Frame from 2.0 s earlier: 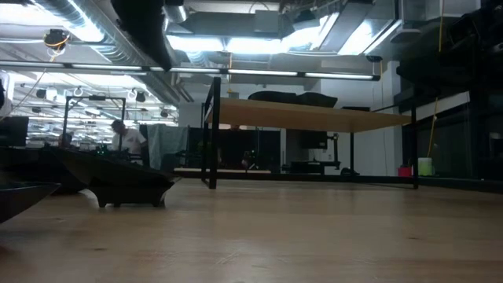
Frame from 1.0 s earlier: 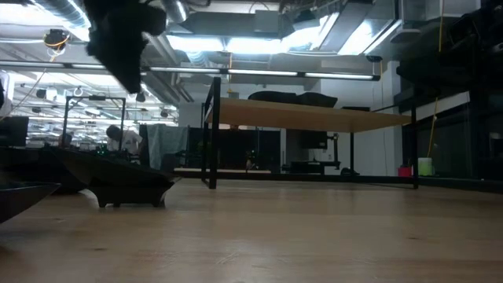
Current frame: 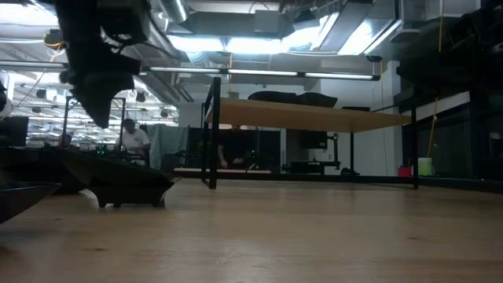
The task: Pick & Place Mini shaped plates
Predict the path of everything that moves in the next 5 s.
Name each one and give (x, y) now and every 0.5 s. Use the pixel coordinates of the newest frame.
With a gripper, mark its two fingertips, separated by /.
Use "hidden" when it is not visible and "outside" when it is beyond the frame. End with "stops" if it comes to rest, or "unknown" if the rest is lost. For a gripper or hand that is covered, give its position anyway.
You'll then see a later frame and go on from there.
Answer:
black leaf-shaped mini plate: hidden hidden hidden hidden hidden hidden (111, 149) (140, 120) (181, 82) (217, 66) (244, 67)
robot's left gripper: (101, 126)/(104, 128) (86, 144)/(90, 147) (88, 158)/(91, 163) (86, 165)/(89, 171) (86, 168)/(87, 169) (91, 166)/(91, 166) (112, 141)/(112, 141) (141, 112)/(141, 112) (180, 71)/(180, 71) (208, 63)/(208, 63) (241, 62)/(241, 62)

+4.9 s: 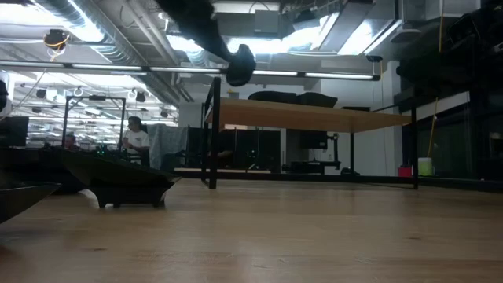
black leaf-shaped mini plate: (240, 66) (259, 69) (256, 75) (263, 83) (269, 90) (274, 94) (274, 94) (275, 94) (277, 96) stops
robot's left gripper: (233, 61)/(233, 61) (254, 62)/(254, 62) (252, 65)/(252, 65) (251, 66)/(251, 66) (252, 77)/(254, 76) (251, 65)/(253, 64) (241, 90)/(243, 89) (252, 88)/(252, 88) (283, 61)/(283, 60) (277, 64)/(277, 64) (263, 82)/(263, 82)

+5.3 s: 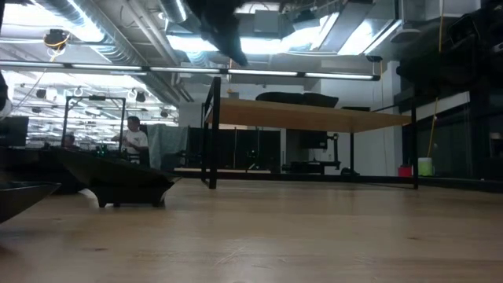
robot's left gripper: (244, 65)/(244, 65) (192, 69)/(192, 69) (168, 66)/(168, 65) (146, 74)/(146, 74) (128, 70)/(128, 69) (70, 89)/(70, 89) (43, 140)/(40, 144) (44, 162)/(41, 165) (54, 171)/(51, 173) (56, 173)/(53, 175) (59, 179)/(57, 181)

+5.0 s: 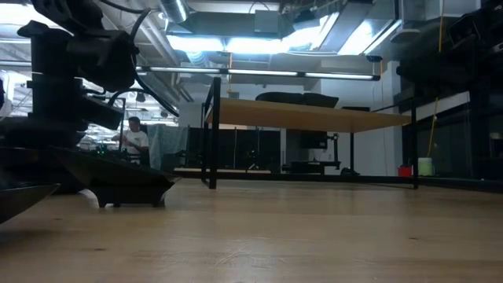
black square mini plate: hidden hidden hidden (134, 120) (152, 94) (170, 68) (189, 49) (210, 42) (232, 35) (272, 35) (278, 43)
robot's left gripper: (59, 179)/(57, 181) (64, 177)/(64, 177) (93, 153)/(93, 153) (134, 116)/(134, 116) (156, 89)/(156, 89) (169, 70)/(169, 70) (183, 43)/(183, 43) (196, 35)/(196, 35) (227, 33)/(227, 33) (272, 33)/(272, 33) (273, 41)/(273, 41)

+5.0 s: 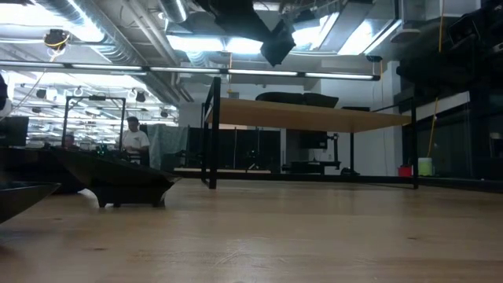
black square mini plate: (278, 43) (274, 41) (270, 38) (259, 38) (243, 39) (246, 39) (244, 41) (245, 40) (252, 33) (255, 37) (283, 36)
robot's left gripper: (273, 41)/(273, 41) (267, 39)/(267, 39) (259, 33)/(259, 33) (245, 39)/(245, 39) (230, 33)/(230, 33) (234, 32)/(234, 32) (234, 34)/(234, 34) (236, 32)/(236, 32) (240, 28)/(240, 28) (247, 28)/(244, 22) (216, 34)/(214, 28)
robot's right gripper: (412, 64)/(401, 70) (412, 63)/(401, 70) (413, 36)/(402, 45) (396, 31)/(386, 42) (341, 16)/(329, 23) (275, 18)/(266, 21) (263, 13)/(255, 15) (262, 11)/(254, 14) (260, 13)/(258, 14) (260, 18)/(260, 18) (282, 38)/(281, 38)

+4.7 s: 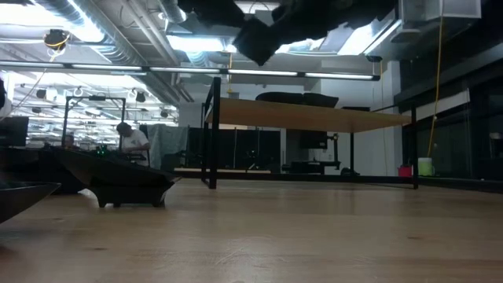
black square mini plate: (257, 41) (301, 33) (336, 43) (351, 71) (352, 89) (352, 102) (354, 107) stops
robot's left gripper: (245, 24)/(242, 18) (203, 46)/(202, 42) (186, 62)/(186, 56) (184, 53)/(181, 44) (181, 49)/(178, 41) (181, 49)/(178, 41) (181, 49)/(178, 41) (174, 56)/(170, 46) (129, 33)/(123, 21) (54, 80)/(43, 68) (26, 122)/(12, 116)
robot's right gripper: (261, 29)/(261, 29) (304, 21)/(303, 21) (343, 31)/(343, 31) (349, 68)/(349, 68) (354, 82)/(354, 82) (352, 100)/(352, 100) (354, 103)/(353, 100) (348, 71)/(345, 73) (360, 44)/(351, 52) (359, 1)/(345, 12) outside

